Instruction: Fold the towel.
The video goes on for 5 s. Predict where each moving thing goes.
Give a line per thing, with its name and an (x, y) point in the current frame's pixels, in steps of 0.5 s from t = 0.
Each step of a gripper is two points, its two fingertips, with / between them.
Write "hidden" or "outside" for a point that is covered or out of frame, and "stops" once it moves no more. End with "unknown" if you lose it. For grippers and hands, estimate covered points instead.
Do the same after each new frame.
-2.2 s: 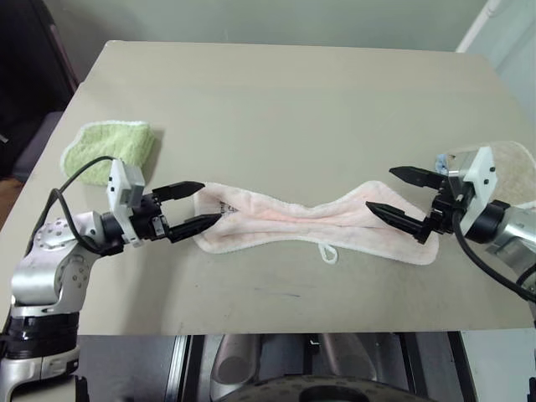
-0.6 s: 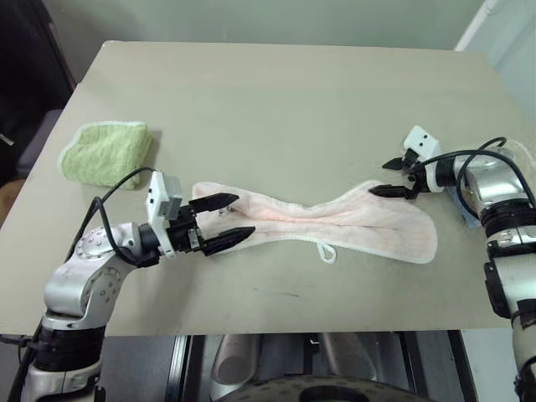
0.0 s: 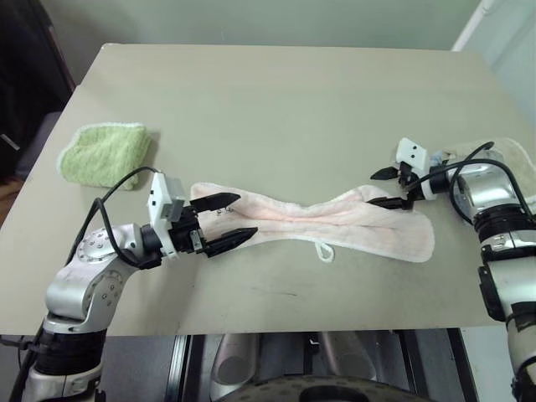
pink towel: (317, 224) (314, 222) (316, 215) (324, 199) (331, 180) (335, 166) (338, 159) (342, 155) (341, 155) (340, 156) (334, 133)
left gripper: (241, 196)/(259, 229) (239, 196)/(257, 230) (222, 181)/(243, 211) (187, 149)/(213, 173) (179, 152)/(200, 172) (195, 164)/(209, 179) (202, 170)/(216, 189) (215, 176)/(224, 200) (220, 184)/(225, 194) (223, 183)/(224, 185) (204, 138)/(206, 140)
right gripper: (370, 178)/(366, 202) (368, 180)/(363, 193) (373, 166)/(368, 172) (388, 125)/(381, 133) (402, 74)/(392, 86) (411, 42)/(399, 57) (418, 27)/(405, 45) (415, 20)/(404, 39) (416, 22)/(404, 41) (417, 26)/(405, 45) (434, 23)/(421, 38)

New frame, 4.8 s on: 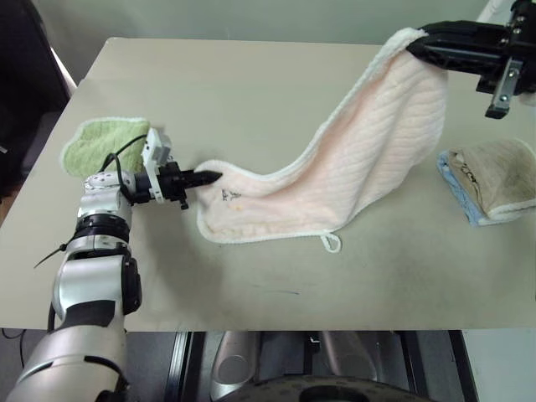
pink towel: (340, 156) (325, 98) (318, 159) (306, 170) (306, 170) (300, 134) (294, 98) (286, 59) (290, 58) (283, 141) (270, 189)
left gripper: (221, 173)/(223, 175) (178, 85)/(180, 87) (192, 151)/(200, 162) (206, 180)/(213, 199) (208, 194)/(213, 214) (188, 129)/(192, 143) (168, 64)/(172, 71) (147, 1)/(152, 3) (149, 5)/(153, 8) (162, 97)/(164, 100) (139, 183)/(142, 185)
right gripper: (418, 29)/(406, 48) (457, 14)/(444, 23) (418, 88)/(407, 97) (403, 116)/(394, 125) (405, 116)/(396, 125) (416, 82)/(408, 89) (427, 48)/(419, 54) (435, 8)/(429, 12) (444, 14)/(437, 18) (420, 123)/(410, 128) (402, 208)/(393, 213)

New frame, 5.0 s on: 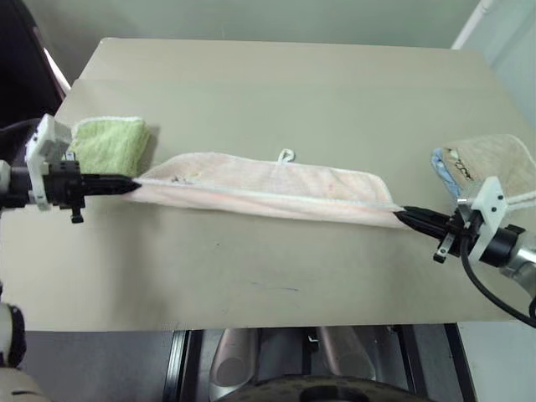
pink towel: (270, 189) (275, 223) (280, 217) (280, 210) (280, 211) (280, 212) (280, 212) (280, 212) (284, 212) (290, 212) (296, 213)
left gripper: (139, 183)/(142, 185) (133, 226)/(136, 229) (164, 192)/(167, 194) (173, 176)/(176, 178) (164, 158)/(176, 171) (155, 140)/(177, 163) (195, 142)/(202, 170) (240, 171)/(242, 203) (248, 175)/(251, 207) (253, 176)/(256, 209) (264, 183)/(267, 215)
right gripper: (402, 208)/(393, 213) (406, 250)/(399, 255) (405, 208)/(396, 212) (395, 189)/(389, 193) (406, 172)/(388, 185) (417, 155)/(387, 176) (416, 201)/(405, 203) (394, 252)/(393, 237) (398, 246)/(396, 232) (408, 237)/(405, 225) (417, 230)/(415, 221)

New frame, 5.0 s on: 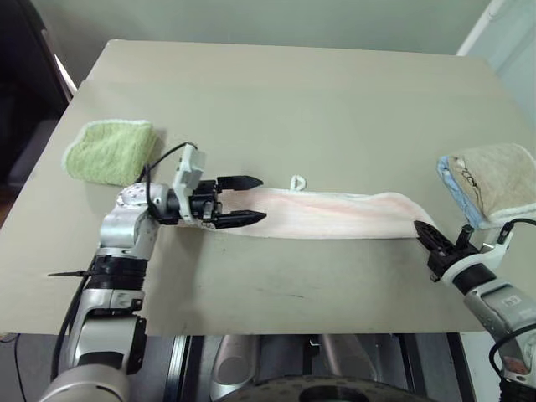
pink towel: (296, 213) (313, 211) (312, 210) (298, 211) (296, 210) (294, 210) (281, 208) stops
left gripper: (264, 183)/(267, 215) (272, 187)/(277, 218) (268, 178)/(275, 205) (257, 164)/(268, 187) (258, 165)/(269, 188) (256, 163)/(267, 187) (249, 154)/(259, 180) (248, 153)/(259, 179) (250, 153)/(260, 180) (291, 176)/(293, 183) (320, 197)/(321, 199)
right gripper: (417, 230)/(415, 221) (428, 218)/(425, 210) (410, 205)/(406, 197) (375, 201)/(371, 195) (367, 202)/(363, 196) (357, 204)/(353, 199) (307, 214)/(304, 214) (311, 211)/(303, 214) (315, 199)/(291, 215) (335, 171)/(329, 175) (335, 174)/(332, 176)

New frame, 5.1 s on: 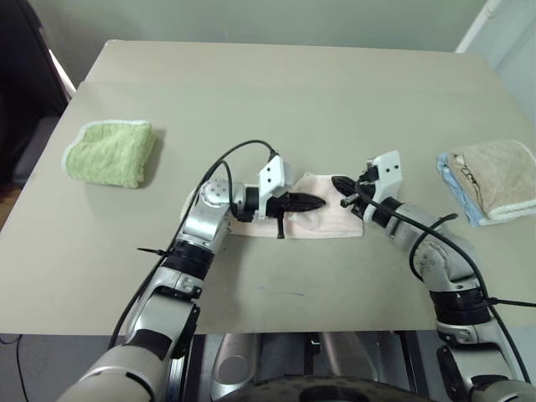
pink towel: (278, 209) (275, 210) (273, 210) (271, 211) (263, 213) (263, 213) (262, 212) (261, 210) (269, 206) (288, 201) (300, 206)
left gripper: (325, 201)/(326, 203) (283, 205)/(289, 210) (241, 192)/(251, 201) (198, 180)/(214, 193) (174, 219)/(170, 224) (183, 220)/(174, 237) (192, 213)/(184, 231) (188, 205)/(185, 211) (200, 179)/(198, 183) (263, 166)/(260, 169) (309, 189)/(307, 192)
right gripper: (333, 177)/(331, 178) (331, 178)/(324, 187) (329, 176)/(315, 193) (327, 174)/(306, 199) (306, 178)/(286, 209) (307, 179)/(286, 207) (313, 179)/(290, 204) (318, 179)/(293, 202) (327, 179)/(303, 201) (352, 177)/(327, 197) (365, 180)/(337, 199)

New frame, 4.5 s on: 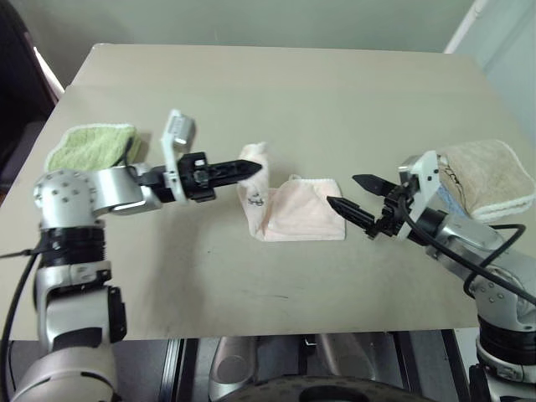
pink towel: (288, 201) (300, 206) (311, 209) (314, 209) (315, 209) (313, 210) (311, 210) (308, 209) (308, 210) (309, 210) (315, 210)
left gripper: (263, 166)/(260, 169) (309, 189)/(307, 192) (350, 209)/(348, 211) (354, 176)/(346, 168) (310, 165)/(306, 157) (293, 196)/(292, 193) (307, 233)/(307, 230) (293, 213)/(291, 209) (271, 180)/(267, 172) (266, 203)/(258, 206) (292, 212)/(276, 223)
right gripper: (352, 177)/(327, 197) (365, 180)/(337, 199) (378, 182)/(347, 200) (380, 170)/(350, 187) (355, 168)/(343, 176) (332, 179)/(329, 181) (318, 193)/(316, 194) (328, 193)/(323, 199) (344, 174)/(326, 194) (358, 177)/(336, 202) (360, 181)/(337, 206)

